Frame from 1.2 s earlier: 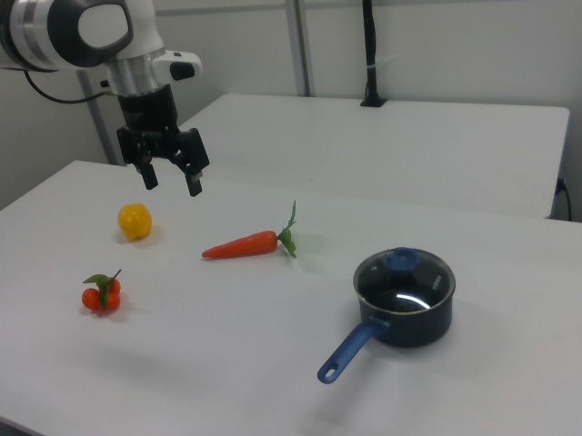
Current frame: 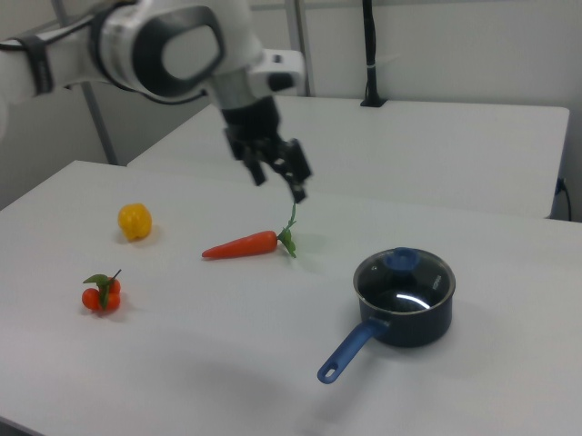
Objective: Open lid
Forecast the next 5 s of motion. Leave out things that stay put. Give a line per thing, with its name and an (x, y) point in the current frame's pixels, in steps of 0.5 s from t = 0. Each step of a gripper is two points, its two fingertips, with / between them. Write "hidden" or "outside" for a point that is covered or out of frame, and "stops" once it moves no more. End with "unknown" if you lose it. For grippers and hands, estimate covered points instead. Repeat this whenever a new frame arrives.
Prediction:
glass lid with blue knob: (404, 281) (404, 281) (404, 281) (404, 281) (404, 281) (405, 278) (406, 273) (337, 271) (266, 269) (240, 273) (231, 278)
gripper: (301, 199)/(265, 184) (388, 230)/(352, 209) (417, 259)/(382, 236) (423, 271)/(389, 249) (423, 276)/(393, 256) (418, 272)/(393, 256) (418, 263)/(396, 249) (372, 233)/(350, 221) (279, 251)/(257, 241) (237, 262)/(215, 254) (243, 269)/(221, 262)

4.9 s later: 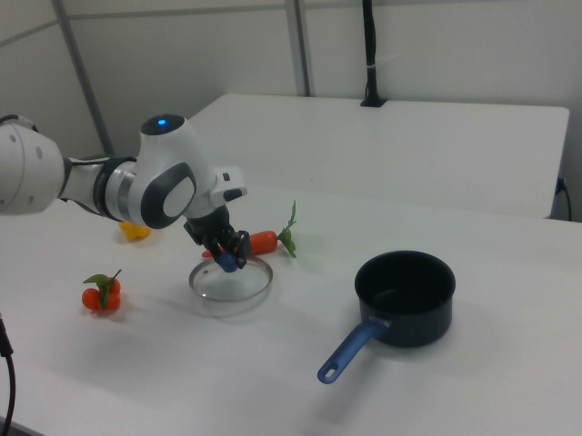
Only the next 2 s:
gripper: (242, 265)/(221, 259) (243, 270)/(221, 264) (247, 273)/(213, 264) (228, 237)/(193, 229) (171, 201)/(134, 197)

